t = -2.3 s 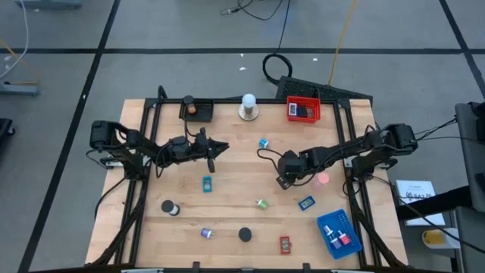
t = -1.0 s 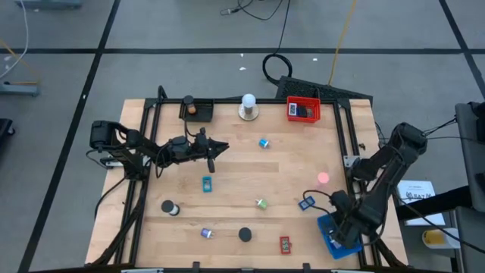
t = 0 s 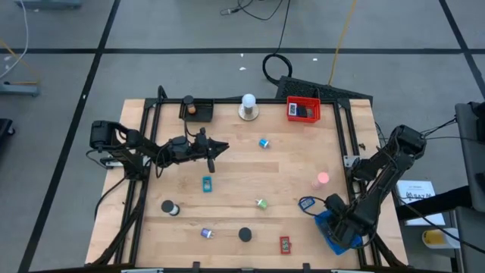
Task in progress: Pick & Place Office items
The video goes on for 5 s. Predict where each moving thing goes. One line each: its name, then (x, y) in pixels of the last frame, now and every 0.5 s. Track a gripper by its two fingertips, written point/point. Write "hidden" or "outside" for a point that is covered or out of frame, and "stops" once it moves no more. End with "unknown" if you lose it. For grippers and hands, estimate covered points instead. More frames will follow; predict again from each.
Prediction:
robot's left gripper: (229, 144)/(229, 146) (229, 144)/(229, 146) (229, 144)/(229, 146) (229, 144)/(229, 146) (229, 144)/(230, 146) (234, 144)/(235, 146) (237, 144)/(237, 144) (236, 156)/(236, 156) (200, 183)/(202, 185) (171, 206)/(179, 210) (159, 206)/(176, 210)
robot's right gripper: (334, 220)/(339, 216) (333, 220)/(341, 214) (335, 221)/(335, 221) (297, 213)/(297, 213) (269, 188)/(269, 188) (263, 162)/(263, 162) (275, 158)/(275, 158) (279, 151)/(279, 151) (279, 151)/(279, 151) (279, 146)/(279, 146) (279, 146)/(279, 146)

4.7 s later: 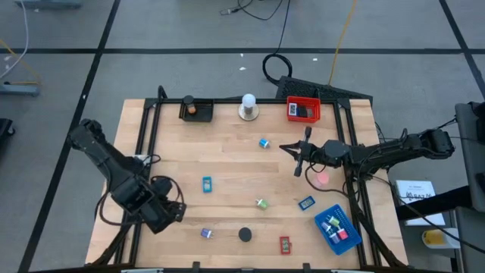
clear jar with black lid: hidden hidden hidden hidden (202, 199) (208, 193) (216, 185) (228, 171) (236, 163) stops
robot's left gripper: (162, 208)/(176, 212) (159, 204)/(175, 207) (161, 204)/(177, 208) (178, 196)/(191, 204) (187, 201)/(197, 211) (187, 203)/(193, 210) (213, 189)/(218, 197) (235, 170)/(236, 179) (237, 164)/(237, 172) stops
robot's right gripper: (279, 146)/(279, 146) (279, 146)/(279, 146) (279, 146)/(279, 146) (279, 146)/(279, 146) (279, 146)/(279, 146) (279, 146)/(279, 146) (275, 153)/(275, 152) (253, 166)/(253, 157) (239, 166)/(240, 151) (226, 164)/(228, 153) (227, 163)/(228, 154)

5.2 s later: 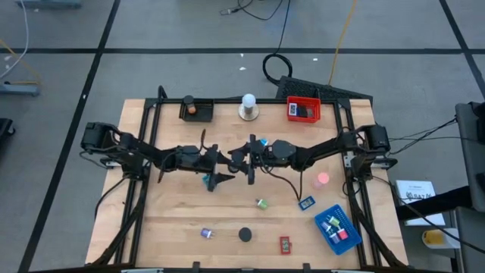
clear jar with black lid: (236, 162) (228, 152) (221, 143) (220, 143) (220, 143) (220, 143) (220, 143) (220, 143) (220, 143) (220, 143) (213, 134)
robot's left gripper: (235, 164)/(235, 177) (210, 159)/(210, 167) (210, 162)/(210, 167) (210, 162)/(210, 167) (212, 157)/(212, 162) (219, 147)/(220, 150) (211, 135)/(215, 139) (213, 130)/(225, 140) (215, 133)/(226, 144) (216, 138)/(224, 146) (211, 135)/(217, 141)
robot's right gripper: (227, 161)/(228, 152) (218, 141)/(221, 133) (214, 141)/(217, 133) (214, 142)/(218, 130) (224, 135)/(227, 125) (267, 138)/(267, 137) (277, 139)/(277, 139) stops

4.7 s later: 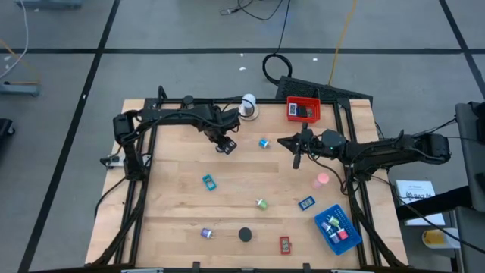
clear jar with black lid: (220, 143) (209, 128) (201, 112) (199, 99) (203, 99) (204, 101) stops
robot's left gripper: (216, 139)/(222, 145) (207, 126)/(214, 131) (192, 101)/(200, 106) (195, 95)/(203, 98) (200, 96)/(207, 99) (200, 99)/(208, 103) (201, 99)/(208, 103) (202, 99)/(210, 103) (202, 98)/(209, 102) (203, 99)/(210, 104) (200, 97)/(210, 104)

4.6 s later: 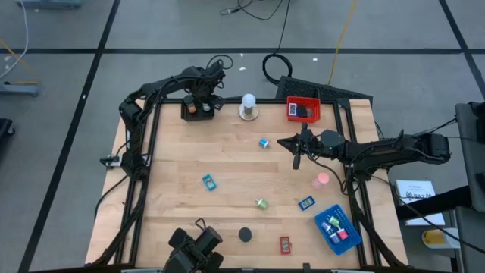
robot's left gripper: (203, 99)/(210, 104) (199, 96)/(209, 103) (195, 85)/(204, 92) (219, 118)/(219, 118) (222, 142)/(222, 143) (222, 148)/(222, 149) stops
robot's right gripper: (277, 140)/(277, 140) (277, 140)/(277, 140) (277, 140)/(277, 140) (277, 140)/(277, 140) (276, 139)/(276, 139) (277, 142)/(277, 142) (263, 143)/(268, 139) (262, 145)/(268, 138) (260, 144)/(263, 141) (277, 163)/(281, 159) (309, 209)/(314, 206)

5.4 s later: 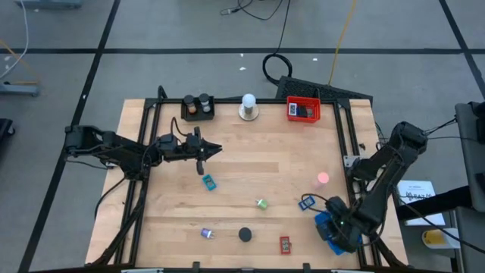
robot's left gripper: (222, 147)/(222, 149) (222, 147)/(222, 149) (222, 147)/(222, 149) (222, 147)/(222, 149) (222, 147)/(222, 149) (224, 146)/(224, 148) (228, 164)/(228, 165) (215, 175)/(215, 179) (212, 175)/(210, 188) (212, 177)/(209, 189) (207, 178)/(209, 185)
robot's right gripper: (330, 228)/(336, 225) (332, 229)/(338, 226) (329, 232)/(336, 228) (318, 217)/(318, 217) (280, 196)/(280, 196) (264, 147)/(264, 147) (263, 137)/(263, 136) (263, 136)/(263, 136) (263, 136)/(263, 136) (264, 138)/(264, 137) (263, 141)/(263, 141)

